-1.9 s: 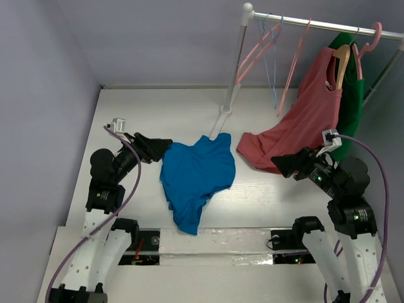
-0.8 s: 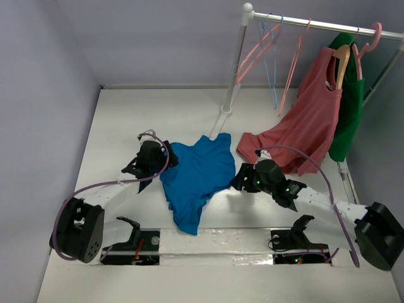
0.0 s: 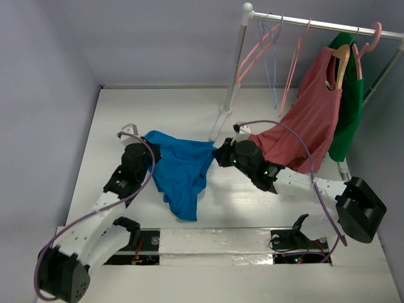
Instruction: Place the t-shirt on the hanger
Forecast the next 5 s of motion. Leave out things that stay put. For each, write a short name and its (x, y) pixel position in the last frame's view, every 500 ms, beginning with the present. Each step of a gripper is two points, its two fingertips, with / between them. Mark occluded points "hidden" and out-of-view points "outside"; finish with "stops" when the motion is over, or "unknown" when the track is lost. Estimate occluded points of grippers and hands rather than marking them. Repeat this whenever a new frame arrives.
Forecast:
blue t-shirt: (181, 169) (173, 164) (176, 168) (176, 169) (176, 169) (177, 169) (181, 172) stops
robot's left gripper: (156, 147)/(158, 146) (139, 144)/(140, 143) (143, 156)/(158, 147) (182, 152)/(186, 151) (192, 164)/(203, 166) (203, 157)/(204, 157) (211, 161)/(214, 162) (210, 162)/(213, 164) (212, 160)/(217, 162) (214, 159)/(215, 160) (215, 154)/(217, 155)
robot's right gripper: (214, 151)/(214, 151) (218, 134)/(218, 134) (214, 143)/(220, 142) (222, 170)/(222, 170) (208, 183)/(215, 183) (214, 193)/(214, 193) (224, 203)/(232, 202) (234, 197)/(236, 197) (233, 199)/(236, 198) (231, 199)/(235, 199) (227, 192)/(231, 191)

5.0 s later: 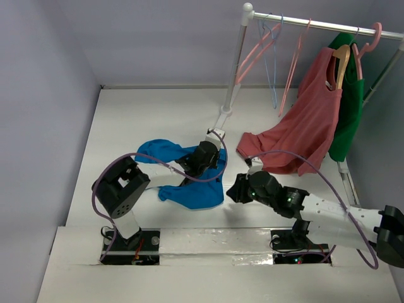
pink wire hanger: (294, 68) (294, 68) (293, 68) (292, 68) (294, 69) (297, 73) (303, 78) (301, 107) (268, 171) (256, 182) (231, 186)
robot's left gripper: (215, 154)/(217, 155) (215, 152)/(216, 153) (213, 152)/(215, 153) (214, 153)/(215, 153) (214, 152)/(215, 153) (214, 152)/(216, 153) (215, 152)/(216, 153) (215, 151)/(216, 152) (213, 148)/(214, 148) (212, 140)/(214, 141) (209, 140)/(210, 140)
robot's right gripper: (227, 192)/(231, 191) (242, 137)/(243, 137) (291, 61)/(306, 64) (285, 63)/(295, 64) (294, 63)/(298, 64) (300, 63)/(300, 63) (305, 67)/(305, 67) (301, 98)/(301, 98) (267, 161)/(267, 161) (252, 178)/(252, 178) (225, 178)/(225, 178)

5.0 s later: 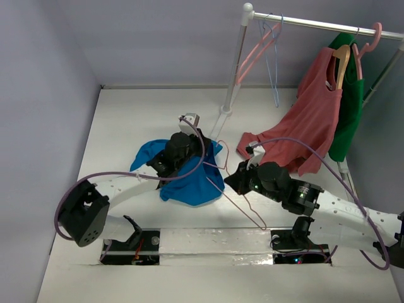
blue t-shirt: (181, 170) (182, 165) (182, 161) (176, 150) (180, 148) (182, 150) (183, 150) (184, 150) (190, 149) stops
pink wire hanger: (231, 186) (234, 169) (213, 159) (196, 135) (207, 134) (210, 138) (209, 139) (207, 139) (206, 138) (205, 139) (209, 138)
robot's left gripper: (209, 139)/(210, 140) (196, 131)/(198, 131) (194, 131)/(195, 131) (189, 127)/(190, 127) (176, 117)/(190, 114) (185, 103)/(200, 99) (197, 107)/(203, 105) (199, 115)/(205, 112) (205, 112)/(207, 112) (202, 116)/(207, 114) (201, 116)/(210, 112)
robot's right gripper: (225, 178)/(225, 178) (234, 160)/(234, 160) (213, 150)/(213, 150) (191, 126)/(191, 126) (207, 132)/(207, 132) (209, 135)/(209, 135) (207, 137)/(207, 137) (200, 138)/(200, 138) (198, 140)/(198, 140) (196, 143)/(196, 143) (203, 140)/(203, 140)

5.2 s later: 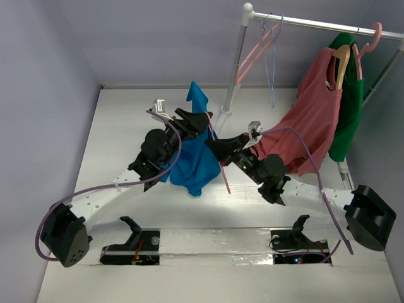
blue t-shirt: (193, 149) (192, 149) (194, 146) (194, 147) (186, 147) (183, 145) (183, 145) (182, 143) (184, 140) (179, 128) (176, 128)
pink wire hanger: (211, 138) (210, 140) (211, 140) (201, 140) (193, 139) (190, 137) (191, 136) (191, 131) (192, 125) (188, 115) (184, 117)
robot's left gripper: (202, 117)/(210, 112) (203, 115)/(212, 112) (212, 116)/(213, 115) (200, 118)/(201, 117) (192, 116)/(193, 115) (189, 113)/(190, 112) (190, 113)/(191, 112) (191, 107)/(191, 106) (190, 100)/(191, 99) (186, 88)/(187, 88) (180, 91)/(180, 91)
robot's right gripper: (205, 140)/(205, 140) (204, 145)/(204, 145) (203, 153)/(203, 153) (204, 153)/(207, 150) (217, 152)/(218, 152) (215, 169)/(223, 161) (210, 162)/(214, 156) (207, 170)/(207, 170) (212, 172)/(212, 172) (218, 194)/(218, 194) (215, 163)/(225, 155)

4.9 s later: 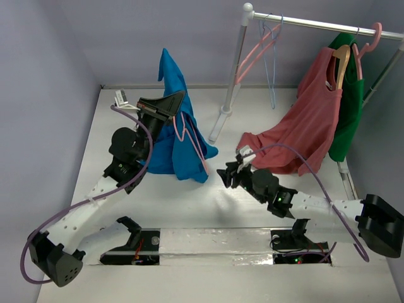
blue t-shirt: (177, 128) (174, 130) (177, 131) (179, 131) (181, 134) (182, 145) (181, 148) stops
pink wire hanger: (185, 116) (182, 118) (188, 118) (188, 115) (190, 119) (186, 138) (184, 141) (186, 144) (187, 146) (188, 146) (189, 143)
robot's left gripper: (183, 91)/(183, 90) (181, 94)/(181, 93) (184, 92)/(184, 92) (187, 89)/(188, 89) (189, 91)/(190, 91) (184, 111)/(185, 111) (183, 116)/(184, 115) (184, 119)/(185, 118) (186, 121)/(186, 120) (186, 123)/(187, 122) (186, 117)/(187, 116)
robot's right gripper: (217, 169)/(225, 163) (200, 159)/(209, 148) (202, 164)/(202, 164) (201, 185)/(201, 185) (201, 194)/(201, 194) (197, 202)/(207, 193) (199, 197)/(209, 188) (191, 194)/(202, 185) (191, 179)/(195, 176) (187, 173)/(199, 163) (189, 189)/(206, 175)

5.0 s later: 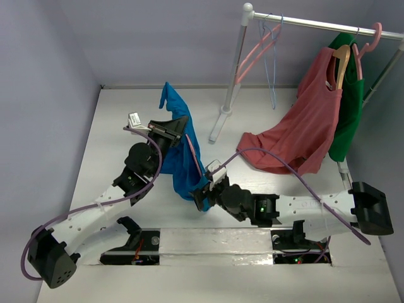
blue t-shirt: (182, 150) (182, 149) (183, 148) (184, 148) (191, 160) (204, 172) (223, 167) (229, 172) (232, 173) (234, 176) (239, 176)
pink wire hanger: (189, 143) (189, 142) (188, 142) (189, 143) (194, 145) (218, 158) (235, 143) (244, 151) (247, 152) (251, 155) (258, 153)
robot's left gripper: (186, 117)/(187, 116) (186, 115)/(187, 114) (186, 115)/(186, 114) (186, 117)/(187, 116) (179, 120)/(186, 113) (166, 120)/(180, 112) (161, 122)/(177, 119) (171, 129)/(186, 130) (187, 125)/(192, 126) (177, 118)/(179, 118) (165, 122)/(174, 120)
robot's right gripper: (189, 190)/(206, 175) (198, 191)/(204, 186) (200, 178)/(203, 175) (199, 166)/(200, 166) (207, 166)/(207, 166) (229, 178)/(229, 178) (249, 165)/(250, 165) (259, 172)/(260, 171) (263, 174)/(263, 173) (269, 174)/(269, 174) (278, 174)/(278, 173)

